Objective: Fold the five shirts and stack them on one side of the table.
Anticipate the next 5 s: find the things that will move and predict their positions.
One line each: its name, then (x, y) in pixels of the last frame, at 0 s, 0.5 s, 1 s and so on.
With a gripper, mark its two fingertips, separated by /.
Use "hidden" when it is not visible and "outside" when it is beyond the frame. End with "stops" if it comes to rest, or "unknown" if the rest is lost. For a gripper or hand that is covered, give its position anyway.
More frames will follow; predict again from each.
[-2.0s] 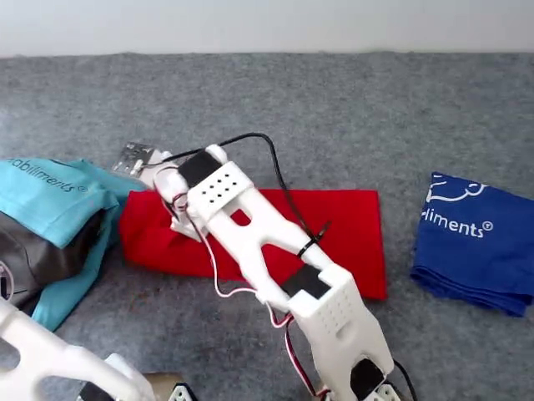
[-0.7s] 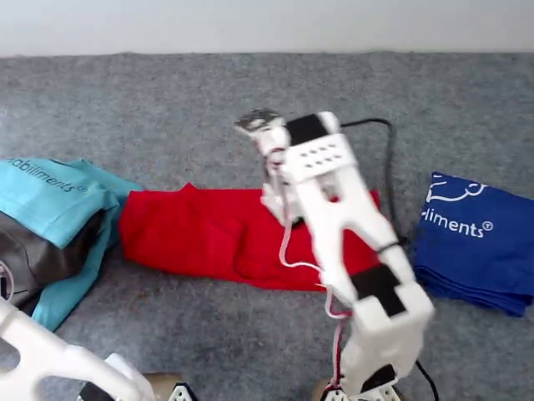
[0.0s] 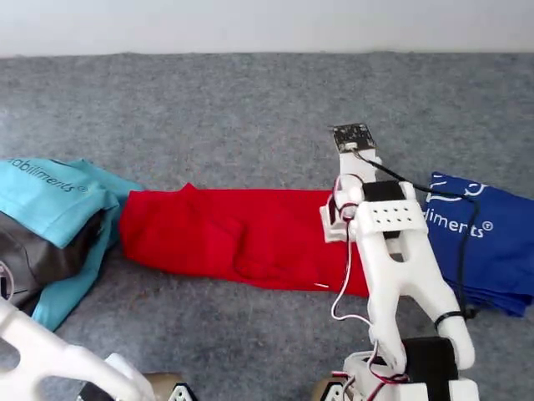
red shirt: (255, 239) (255, 239) (255, 239) (255, 239) (300, 237) (328, 235) (273, 236) (267, 235) (264, 233) stops
right gripper: (347, 222)/(375, 216) (349, 234)/(384, 229) (352, 236)/(384, 231) (354, 234)/(364, 231) (402, 222)/(411, 218) (420, 209)/(428, 204) (289, 209)/(295, 202) (247, 205)/(254, 199) (212, 196)/(227, 182) (256, 231)/(268, 223) (203, 225)/(211, 218)

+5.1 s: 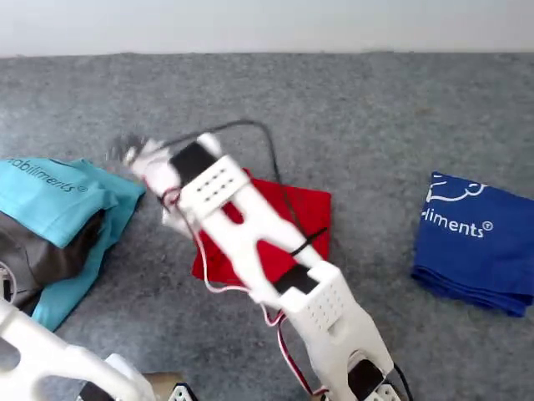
red shirt: (262, 232) (262, 232) (262, 232) (262, 232) (262, 232) (262, 232) (261, 232) (263, 233) (278, 229) (282, 213) (286, 197)
right gripper: (187, 221)/(194, 214) (204, 224)/(211, 218) (228, 233)/(235, 227) (281, 261)/(290, 256) (305, 267)/(315, 263) (301, 260)/(321, 252) (292, 256)/(321, 245) (295, 254)/(306, 249) (314, 228)/(323, 221) (315, 200)/(328, 191) (315, 172)/(332, 160)

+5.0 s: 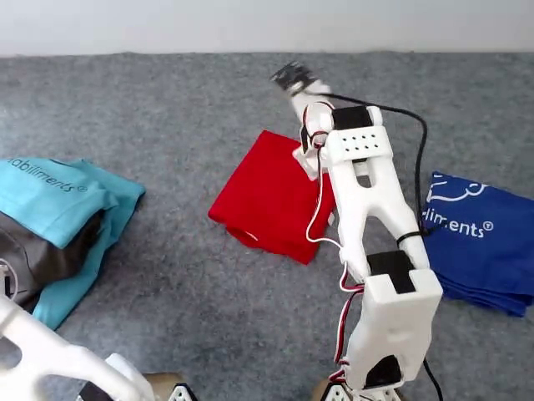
red shirt: (286, 197) (286, 197) (285, 197) (292, 191) (375, 210) (428, 210) (458, 219) (473, 231) (476, 235) stops
left gripper: outside outside outside outside outside outside outside outside outside (18, 251)/(5, 246) (55, 236)/(23, 219)
right gripper: (315, 172)/(332, 160) (304, 169)/(337, 177) (300, 184)/(314, 187) (316, 173)/(326, 175) (391, 170)/(400, 171) (445, 161)/(454, 162) (482, 175)/(491, 176) (498, 183)/(517, 184) (497, 187)/(524, 189) (484, 227)/(506, 231) (466, 267)/(484, 272)

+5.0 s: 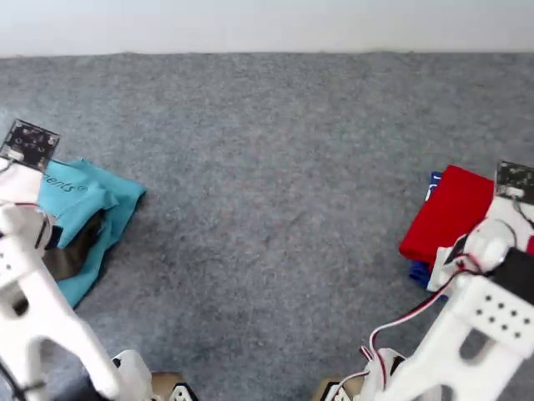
turquoise shirt: (62, 219) (62, 219) (62, 219) (62, 218) (62, 217) (58, 213) (63, 216) (61, 212) (63, 187) (116, 132) (163, 166)
left gripper: (55, 236)/(23, 219) (72, 231)/(29, 209) (75, 228)/(36, 208) (67, 227)/(41, 211) (52, 214)/(43, 210) (38, 197)/(25, 190) (71, 222)/(47, 209) (55, 210)/(48, 206) outside (54, 29)/(43, 25) (64, 122)/(56, 117)
right gripper: (466, 267)/(484, 272) (458, 280)/(476, 285) (456, 286)/(472, 291) (456, 286)/(472, 291) (456, 286)/(472, 291) (456, 286)/(472, 291) (456, 286)/(472, 291) (456, 286)/(472, 291) (455, 286)/(472, 291) (444, 284)/(461, 288) (402, 265)/(419, 263)

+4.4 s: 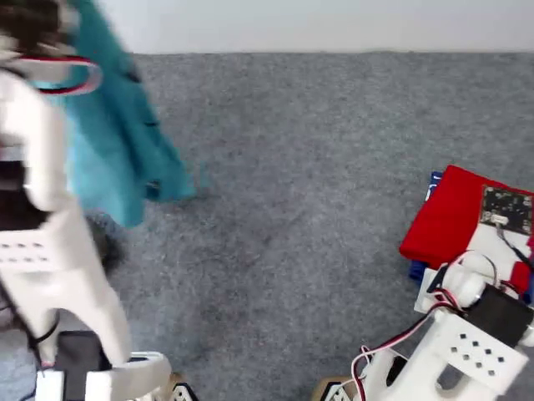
turquoise shirt: (107, 125) (154, 159) (201, 194) (195, 206) (193, 206) (192, 203) (195, 208) (197, 213) (191, 216) (179, 219) (179, 218)
left gripper: (52, 10)/(40, 7) (62, 103)/(54, 98) (73, 197)/(67, 190) (53, 239)/(49, 231) (51, 238)/(47, 231) (51, 238)/(47, 231) (48, 238)/(44, 231) (46, 239)/(41, 231) (53, 238)/(47, 230) (65, 236)/(58, 230) (66, 236)/(59, 231)
right gripper: (452, 288)/(469, 293) (411, 269)/(427, 268) (369, 249)/(386, 242) (269, 239)/(289, 224) (240, 262)/(260, 244) (252, 243)/(261, 236) (266, 227)/(274, 220) (280, 210)/(286, 203) (274, 191)/(281, 184) (255, 170)/(263, 163) (251, 202)/(260, 195)

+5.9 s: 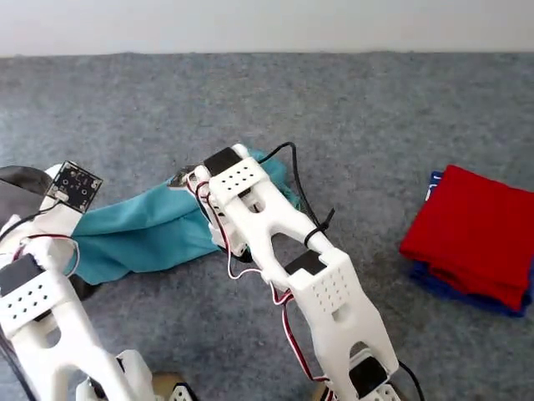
turquoise shirt: (179, 217) (179, 216) (179, 216) (167, 210) (175, 172) (222, 161) (272, 160) (300, 160) (308, 183) (332, 212) (344, 218)
left gripper: (67, 238)/(60, 232) (68, 239)/(61, 233) (68, 239)/(61, 233) (50, 207)/(43, 200) (24, 137)/(14, 132) (14, 93)/(5, 89) (17, 66)/(6, 61) (52, 79)/(39, 64) (78, 128)/(64, 110) (72, 199)/(50, 170) (124, 248)/(94, 210)
right gripper: (242, 260)/(255, 251) (240, 253)/(252, 246) (244, 244)/(253, 238) (237, 193)/(244, 186) (293, 131)/(301, 122) (412, 96)/(424, 89) (521, 76)/(532, 71) (531, 89)/(532, 82) (514, 89)/(524, 84) (438, 78)/(454, 63) (380, 76)/(391, 57)

